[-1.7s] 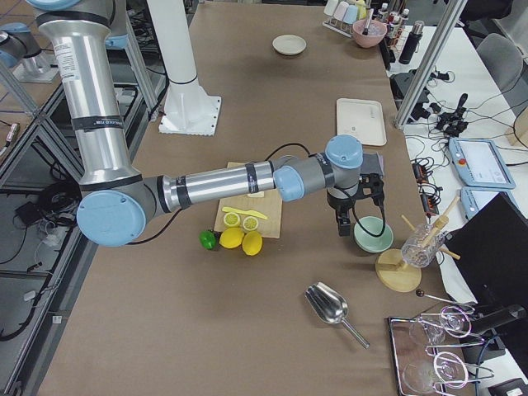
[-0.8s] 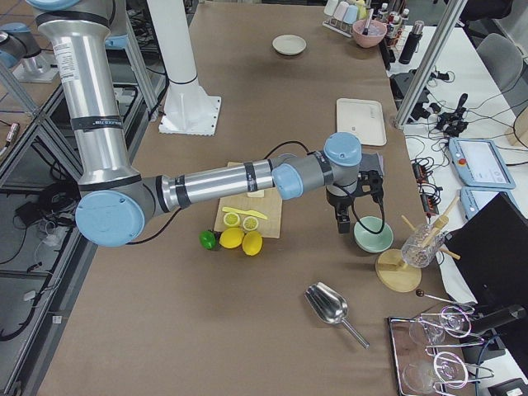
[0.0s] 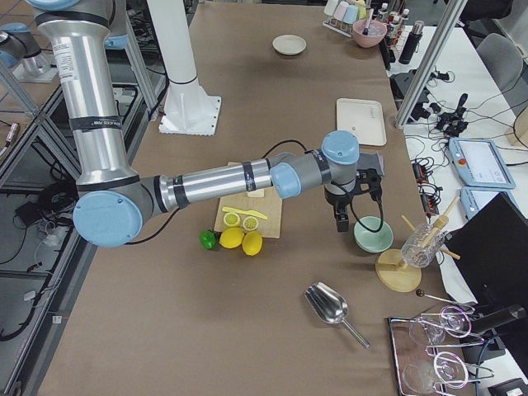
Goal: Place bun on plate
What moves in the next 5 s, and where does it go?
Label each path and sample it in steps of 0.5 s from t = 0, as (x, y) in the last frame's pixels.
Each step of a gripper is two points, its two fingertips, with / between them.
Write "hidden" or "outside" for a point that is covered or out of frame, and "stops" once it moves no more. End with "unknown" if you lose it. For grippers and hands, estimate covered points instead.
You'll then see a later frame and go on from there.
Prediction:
round cream plate: (289, 45) (289, 45) (289, 45) (289, 45) (289, 45) (289, 45) (289, 45) (291, 45) (301, 44) (310, 44) (312, 59)
robot's left gripper: outside outside (312, 3)/(312, 8) (306, 18)/(304, 23) (303, 27)/(300, 32) (301, 33)/(297, 38) (299, 37)/(295, 41) (298, 39)/(296, 41) (299, 40)/(299, 40) (307, 36)/(306, 36) (319, 42)/(319, 43)
robot's right gripper: (336, 203)/(341, 228) (336, 203)/(340, 229) (337, 202)/(342, 227) (336, 201)/(341, 226) (336, 202)/(341, 227) (338, 200)/(344, 225) (338, 199)/(344, 224) (338, 199)/(344, 223) (339, 196)/(345, 221) (337, 194)/(342, 218) (335, 188)/(341, 212)

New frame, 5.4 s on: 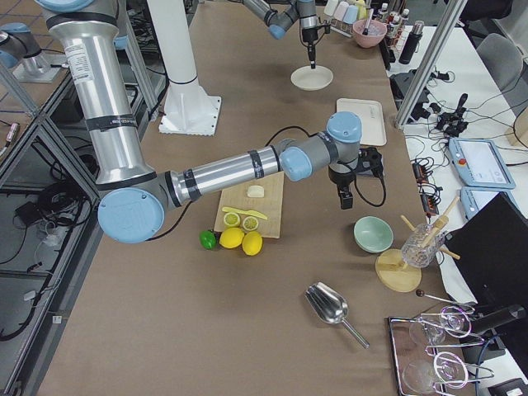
round cream plate: (312, 78) (297, 93) (282, 108) (275, 116) (275, 116) (275, 116) (275, 116) (275, 116) (275, 116) (275, 116) hidden
small pale bun: (256, 191) (256, 191) (256, 191) (256, 191) (256, 191) (256, 191) (256, 191) (256, 191) (256, 191) (264, 181) (282, 151)
robot's left gripper: (314, 66)/(314, 66) (290, 92)/(290, 92) (277, 100)/(276, 101) (293, 83)/(290, 87) (315, 56)/(314, 61) (331, 36)/(331, 42) (336, 28)/(335, 35) (336, 23)/(336, 30) stops
robot's right gripper: (337, 184)/(344, 207) (337, 184)/(343, 207) (338, 184)/(343, 207) (337, 171)/(342, 193) (321, 164)/(328, 185) (293, 167)/(296, 187) (270, 171)/(272, 190) (259, 177)/(260, 195) (254, 184)/(255, 201) (258, 188)/(258, 192) (280, 155)/(280, 158)

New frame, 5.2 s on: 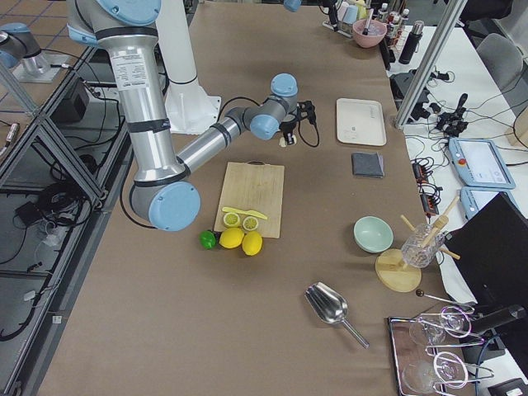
small pale bun: (288, 141) (283, 125) (278, 110) (276, 104) (276, 110) (277, 115) stops
robot's left gripper: (335, 26)/(334, 33) (331, 35)/(329, 42) (330, 37)/(328, 43) (329, 38)/(327, 44) (329, 38)/(327, 44) (327, 38)/(326, 44) (329, 37)/(327, 43) (333, 24)/(334, 29) (340, 2)/(343, 8) outside outside
robot's right gripper: (287, 140)/(287, 142) (289, 108)/(290, 109) (278, 101)/(279, 103) (274, 102)/(275, 104) (271, 102)/(275, 111) (269, 99)/(276, 113) (275, 98)/(283, 112) (298, 105)/(305, 121) (316, 126)/(323, 144) (327, 153)/(335, 174) (329, 182)/(339, 204)

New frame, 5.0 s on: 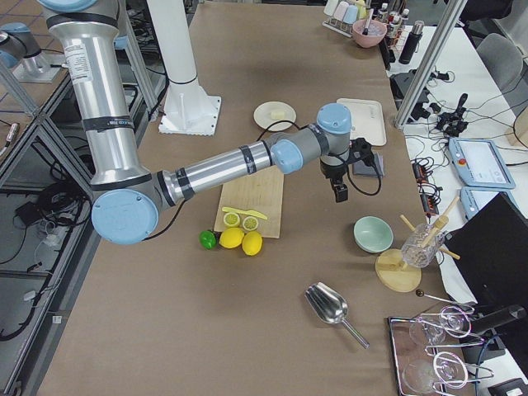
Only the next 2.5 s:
robot's right gripper: (329, 183)/(339, 205) (337, 193)/(346, 216) (340, 195)/(349, 218) (341, 196)/(350, 219) (344, 198)/(352, 222) (348, 199)/(356, 224)

